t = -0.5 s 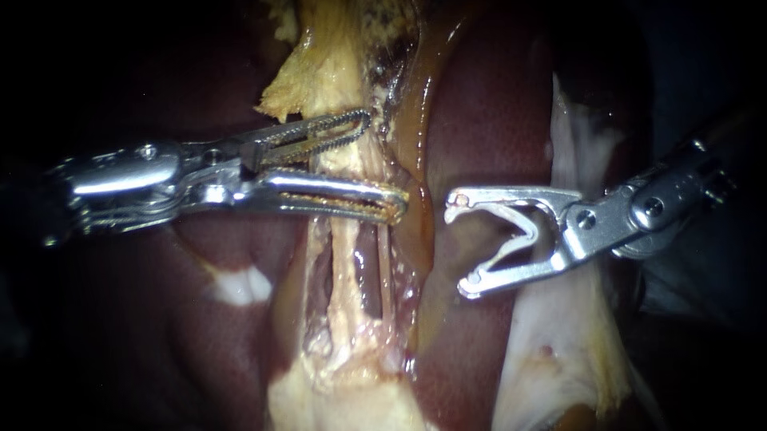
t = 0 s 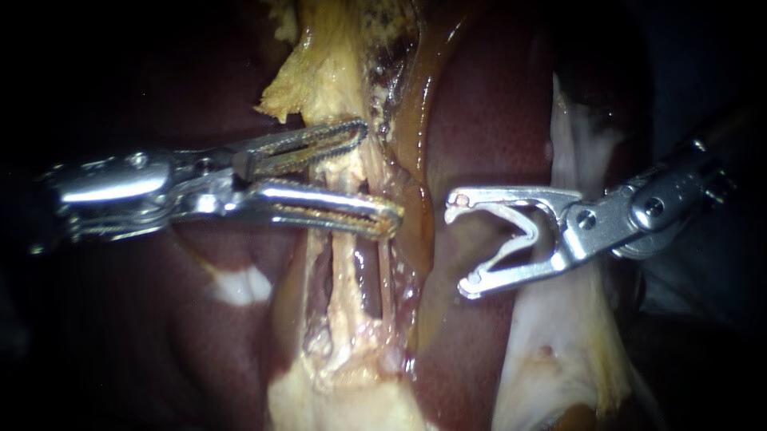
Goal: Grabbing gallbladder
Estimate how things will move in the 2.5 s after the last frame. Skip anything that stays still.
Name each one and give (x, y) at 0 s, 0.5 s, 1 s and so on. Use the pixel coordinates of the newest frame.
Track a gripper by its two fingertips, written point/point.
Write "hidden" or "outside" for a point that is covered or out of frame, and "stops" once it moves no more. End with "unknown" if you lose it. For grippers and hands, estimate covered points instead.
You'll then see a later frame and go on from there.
left gripper: (366, 129)/(403, 220) (285, 109)/(314, 215) (270, 42)/(302, 126) (282, 45)/(315, 123) (295, 48)/(329, 120) (302, 50)/(337, 119)

